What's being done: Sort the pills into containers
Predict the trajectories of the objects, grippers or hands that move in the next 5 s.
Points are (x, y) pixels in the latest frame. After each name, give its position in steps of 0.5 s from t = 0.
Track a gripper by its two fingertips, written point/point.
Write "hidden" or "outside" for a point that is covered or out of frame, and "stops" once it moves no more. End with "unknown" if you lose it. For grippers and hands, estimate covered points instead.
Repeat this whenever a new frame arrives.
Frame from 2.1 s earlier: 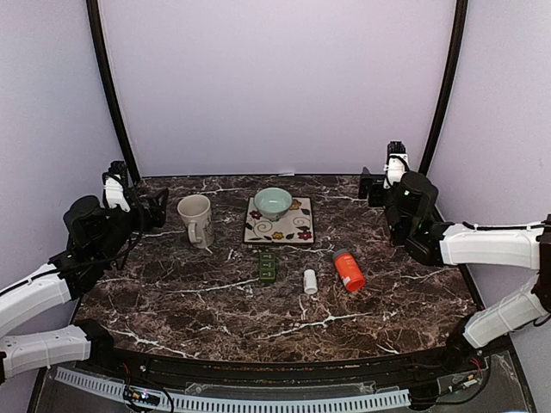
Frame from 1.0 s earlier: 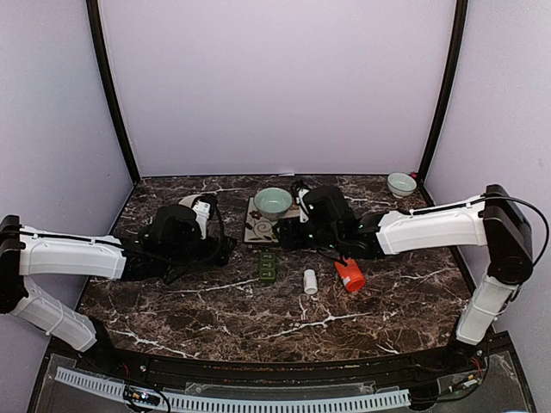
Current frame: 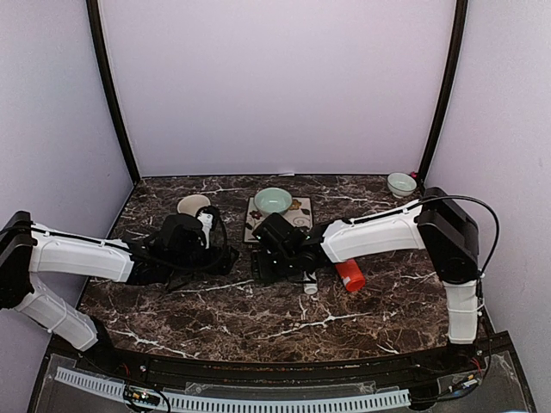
green pill organizer: hidden hidden hidden hidden (265, 257) (262, 257) (256, 258) (252, 256) (251, 255) (251, 252) (254, 248)
robot's left gripper: (214, 248)/(238, 254) (211, 252)/(235, 257) (210, 251)/(235, 256) (212, 250)/(238, 249) (237, 250)/(254, 244) (243, 251)/(256, 245) (250, 247)/(256, 243) (252, 246)/(254, 244) (250, 246)/(253, 244) (248, 236)/(252, 236) (256, 227)/(257, 228)
robot's right gripper: (253, 269)/(277, 267) (254, 275)/(277, 272) (260, 275)/(273, 272) (266, 270)/(280, 265) (265, 274)/(278, 266) (258, 271)/(272, 263) (250, 269)/(263, 261) (245, 271)/(264, 260) (236, 265)/(272, 246) (262, 202)/(292, 193) (274, 237)/(297, 231)

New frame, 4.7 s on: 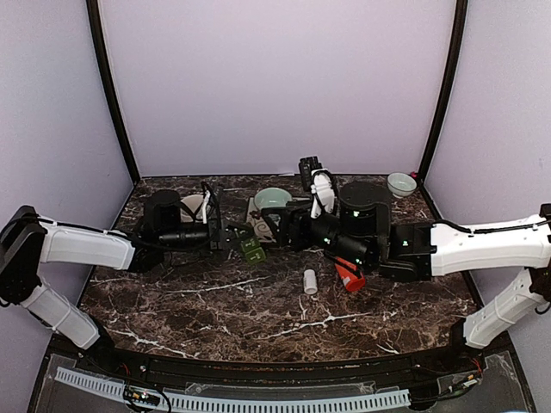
green pill organizer: (251, 247) (257, 249) (257, 248) (257, 247) (257, 248) (257, 249) (259, 247) (262, 231) (267, 229) stops
robot's left gripper: (249, 232)/(252, 232) (261, 231)/(261, 232) (263, 230)/(262, 230) (263, 230)/(261, 231) (265, 233)/(263, 234) (264, 235)/(262, 235) (264, 227)/(260, 229) (256, 229)/(262, 234) (253, 241)/(269, 250) (252, 239)/(269, 248) (252, 238)/(267, 245)
robot's right gripper: (263, 211)/(287, 205) (284, 243)/(306, 238) (273, 254)/(291, 250) (268, 258)/(285, 254) (261, 259)/(273, 257) (258, 260)/(262, 259) (259, 260)/(263, 260) (265, 245)/(271, 245) (269, 247)/(276, 246) stops

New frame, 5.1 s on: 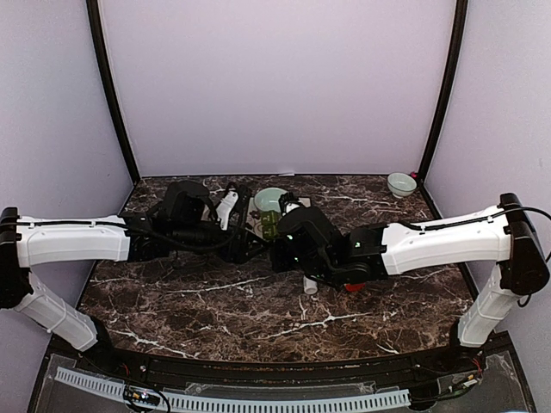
green pill organizer: (269, 229) (269, 233) (270, 235) (271, 235) (271, 234) (271, 234) (272, 240) (273, 258) (275, 275) (273, 288) (272, 291)
robot's left gripper: (252, 238)/(266, 245) (252, 235)/(260, 239) (254, 240)/(260, 242) (252, 245)/(264, 251) (254, 248)/(258, 250) (254, 251)/(255, 251) (250, 250)/(251, 250) (250, 249)/(251, 250) (256, 275)/(257, 276) (253, 287)/(253, 288) (255, 295)/(256, 297)
robot's right gripper: (271, 244)/(278, 243) (268, 244)/(275, 243) (274, 248)/(281, 248) (274, 246)/(281, 246) (272, 246)/(280, 245) (271, 247)/(278, 247) (267, 250)/(283, 250) (279, 249)/(298, 249) (312, 245)/(332, 245) (317, 251)/(339, 251) (311, 259)/(332, 258)

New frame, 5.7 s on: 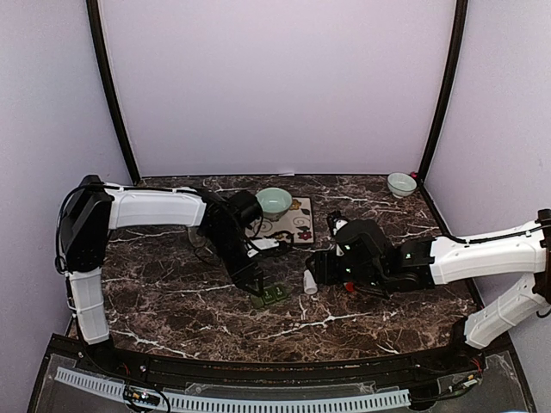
robot's left gripper: (254, 283)/(261, 295) (251, 260)/(260, 275) (223, 243)/(230, 249) (226, 280)/(226, 280) (234, 285)/(234, 285) (229, 285)/(230, 285) (227, 284)/(227, 285) (227, 285)/(227, 285) (227, 286)/(228, 286) (228, 283)/(229, 284) (221, 278)/(232, 284)
robot's right gripper: (307, 262)/(329, 260) (298, 273)/(320, 266) (272, 291)/(290, 271) (270, 306)/(285, 283) (264, 307)/(279, 278) (262, 308)/(275, 280) (267, 303)/(279, 277) (268, 296)/(277, 278) (269, 284)/(280, 269) (266, 282)/(282, 262) (268, 279)/(287, 258)

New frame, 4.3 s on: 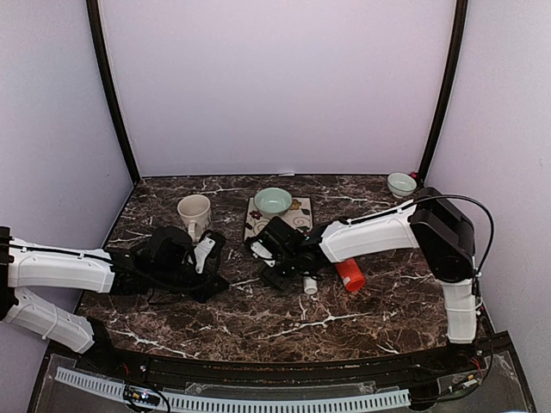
orange pill bottle with grey cap: (349, 270) (349, 270) (349, 270) (349, 270) (349, 270) (349, 270) (349, 270) (336, 260) (308, 239) (286, 220) (274, 208)
robot's left gripper: (228, 285)/(228, 286) (223, 281)/(232, 286) (214, 264)/(229, 271) (216, 248)/(232, 255) (212, 248)/(233, 256) (214, 249)/(235, 258) (215, 250)/(236, 260) (216, 253)/(237, 262) (228, 245)/(244, 253) (246, 231)/(257, 239) (248, 225)/(258, 230)
robot's right gripper: (267, 281)/(281, 263) (269, 282)/(286, 262) (271, 279)/(292, 260) (283, 258)/(309, 246) (321, 251)/(350, 242) (339, 263)/(367, 255) (335, 270)/(362, 264) (340, 270)/(351, 268) (309, 238)/(322, 240) (271, 206)/(281, 213) (263, 197)/(271, 207)

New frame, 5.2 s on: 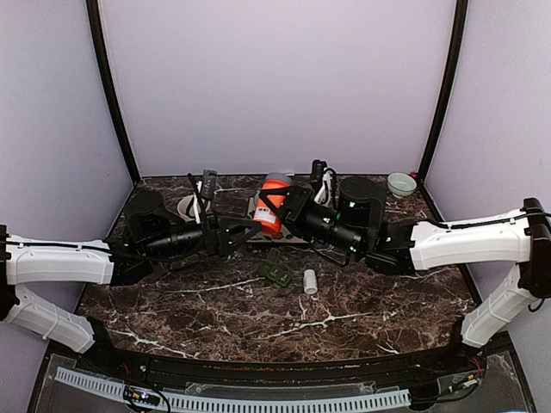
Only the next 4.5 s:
orange pill bottle with grey cap: (272, 205) (265, 206) (264, 205) (261, 208) (259, 211) (256, 212) (253, 215) (250, 217) (253, 214) (252, 211)
robot's left gripper: (250, 220)/(260, 227) (263, 220)/(272, 229) (264, 222)/(271, 227) (259, 226)/(267, 232) (251, 229)/(259, 237) (246, 228)/(254, 235) (240, 229)/(247, 237) (234, 229)/(241, 237) (212, 200)/(225, 203) (215, 209)/(226, 216)
robot's right gripper: (262, 195)/(270, 205) (254, 198)/(262, 207) (253, 196)/(261, 205) (252, 200)/(260, 209) (252, 204)/(260, 213) (252, 205)/(259, 213) (250, 209)/(257, 218) (247, 213)/(254, 222) (246, 218)/(254, 227) (247, 205)/(255, 215)

